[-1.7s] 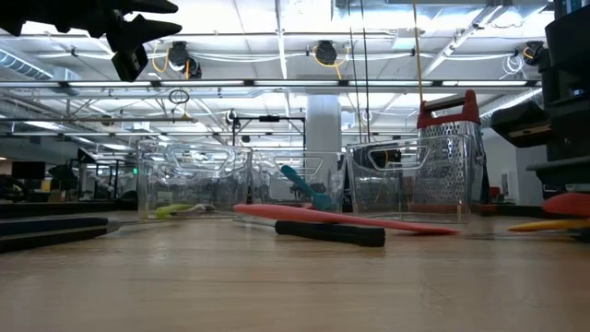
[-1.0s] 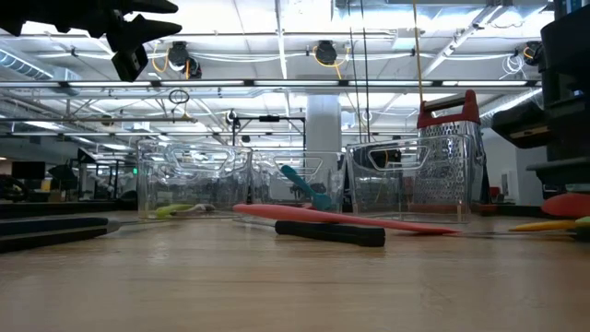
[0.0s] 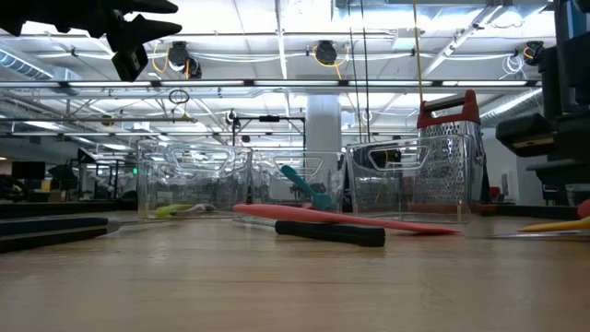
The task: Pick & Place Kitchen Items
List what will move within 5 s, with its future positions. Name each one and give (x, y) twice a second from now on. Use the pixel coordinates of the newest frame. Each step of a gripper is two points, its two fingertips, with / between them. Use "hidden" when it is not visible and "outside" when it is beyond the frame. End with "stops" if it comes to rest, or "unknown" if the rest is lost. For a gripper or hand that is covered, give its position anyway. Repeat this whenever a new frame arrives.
green silicone spatula: hidden hidden hidden (584, 219) (583, 219) (582, 219) (579, 203) (573, 161) (521, 119) (454, 66) hidden
robot's right gripper: outside outside outside outside outside outside outside outside/(576, 174) (509, 124)/(498, 129) (413, 44)/(408, 52) outside

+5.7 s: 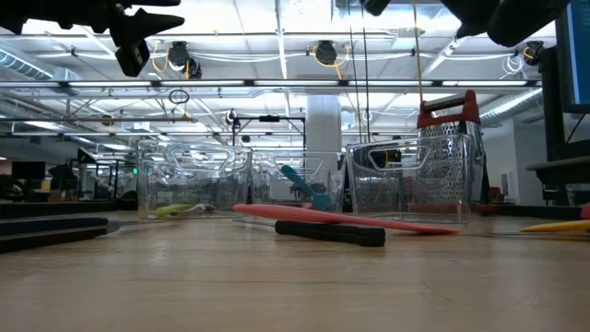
green silicone spatula: hidden (383, 3) (339, 28) (314, 75) (297, 126) (303, 146) (310, 166) (315, 183) (313, 188) (315, 191) (316, 194)
robot's left gripper: (186, 19)/(181, 3) (189, 26)/(186, 10) (191, 37)/(191, 24) (193, 47)/(194, 35) (193, 48)/(194, 36) (193, 48)/(194, 36) (193, 48)/(194, 36) (193, 48)/(193, 35) (193, 47)/(193, 34) (192, 45)/(192, 32) (186, 66)/(187, 54)
robot's right gripper: outside outside (326, 21)/(327, 26) (303, 41)/(306, 43) (292, 111)/(295, 112) (296, 130)/(299, 132) (298, 136)/(301, 137) (291, 157)/(295, 159) (290, 158)/(298, 161) (282, 146)/(293, 151) (274, 83)/(281, 88)

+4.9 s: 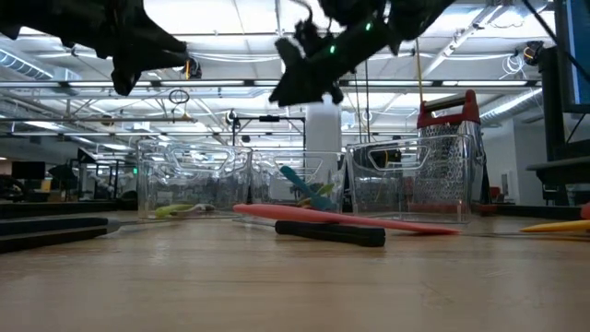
robot's left gripper: (188, 62)/(188, 50) (184, 68)/(184, 56) (202, 64)/(202, 50) (257, 48)/(260, 33) (320, 35)/(329, 18) (350, 91)/(365, 75) (364, 112)/(379, 97) (390, 138)/(405, 123) (374, 156)/(408, 127) (369, 200)/(404, 181) (363, 238)/(395, 231)
robot's right gripper: (274, 94)/(282, 99) (309, 80)/(314, 87) (369, 107)/(372, 112) (397, 41)/(392, 51) outside/(456, 17) outside/(500, 3) outside stops

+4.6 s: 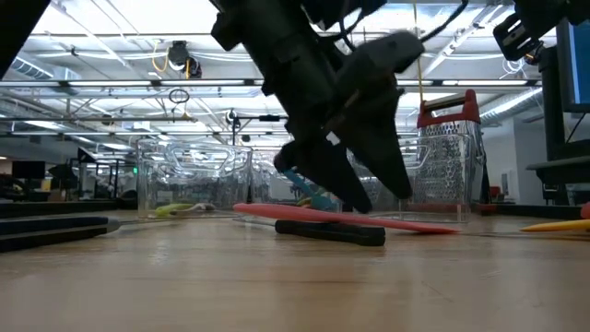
coral silicone spatula: (345, 219) (345, 219) (343, 219) (338, 174) (332, 123) (326, 71) (298, 109) (296, 134) (298, 155) (298, 162) (299, 170)
robot's left gripper: (369, 209)/(402, 194) (359, 238)/(389, 234) (368, 235)/(373, 235) (373, 216)/(374, 216) (378, 83)/(379, 82) (344, 65)/(345, 65) (305, 120)/(306, 120) (303, 154)/(305, 153) (302, 165)/(304, 164) (305, 165)/(307, 164) (310, 180)/(312, 179)
robot's right gripper: outside outside outside outside outside outside/(516, 6) outside/(516, 10) stops

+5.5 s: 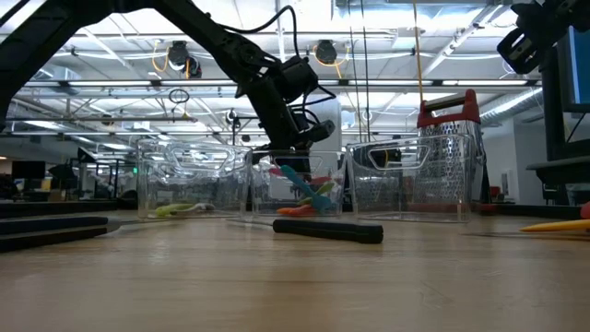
coral silicone spatula: (300, 176) (293, 201) stops
robot's left gripper: (308, 182)/(311, 181) (307, 183)/(323, 177) (314, 133)/(330, 121) (325, 86)/(340, 65) (334, 38)/(351, 2) (329, 13)/outside (318, 18)/outside (190, 87)/(220, 70) (175, 88)/(216, 65) (160, 83)/(202, 53) (137, 96)/(184, 76)

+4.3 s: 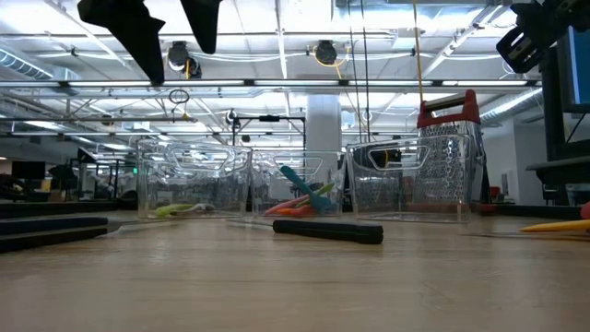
dark two-handled kitchen tool: (53, 233) (53, 233) (53, 233) (53, 233) (53, 233) (53, 233) (53, 231) (92, 178) hidden hidden hidden
robot's left gripper: (162, 85)/(209, 57) (165, 82)/(208, 55) (86, 165)/(137, 156) (28, 219)/(70, 216) (32, 225)/(80, 222) (13, 264)/(60, 271) (42, 261)/(53, 263) (107, 189)/(118, 187) outside outside outside
robot's right gripper: outside/(517, 10) outside/(517, 10) outside/(514, 15) outside/(512, 19) (519, 4)/(501, 26) stops

